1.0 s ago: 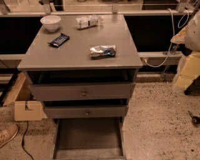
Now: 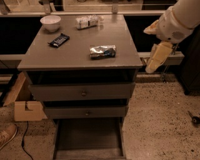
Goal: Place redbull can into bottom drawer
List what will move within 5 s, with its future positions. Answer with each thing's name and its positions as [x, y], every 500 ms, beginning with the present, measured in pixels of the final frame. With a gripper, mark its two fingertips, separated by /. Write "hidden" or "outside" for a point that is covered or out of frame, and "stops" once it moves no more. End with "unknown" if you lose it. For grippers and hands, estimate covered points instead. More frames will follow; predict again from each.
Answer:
silver and blue Red Bull can: [103, 51] [103, 51] [103, 51] [103, 51] [103, 51] [101, 53] [108, 56] [114, 62] [115, 74] [114, 88] [110, 116]
robot gripper with yellow fingers: [149, 71]/[145, 31] [133, 63]/[129, 28] [120, 62]/[119, 31] [112, 62]/[113, 35] [107, 62]/[108, 39] [107, 60]/[108, 49] [115, 63]/[116, 53] [123, 72]/[124, 61] [123, 84]/[124, 72] [122, 98]/[123, 87] [117, 126]/[117, 115]

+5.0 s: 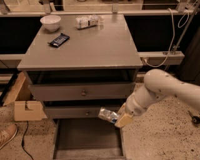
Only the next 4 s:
silver and blue Red Bull can: [110, 116] [105, 130] [104, 131] [100, 133] [97, 134] [94, 135] [93, 137] [93, 138] [92, 141]
robot gripper with yellow fingers: [117, 126]/[117, 115] [112, 139]/[112, 130] [110, 140]/[111, 131] [105, 141]/[106, 132] [101, 141]/[102, 133] [97, 142]/[99, 135] [96, 144]/[97, 137] [96, 145]/[97, 138] [95, 147]/[98, 137]

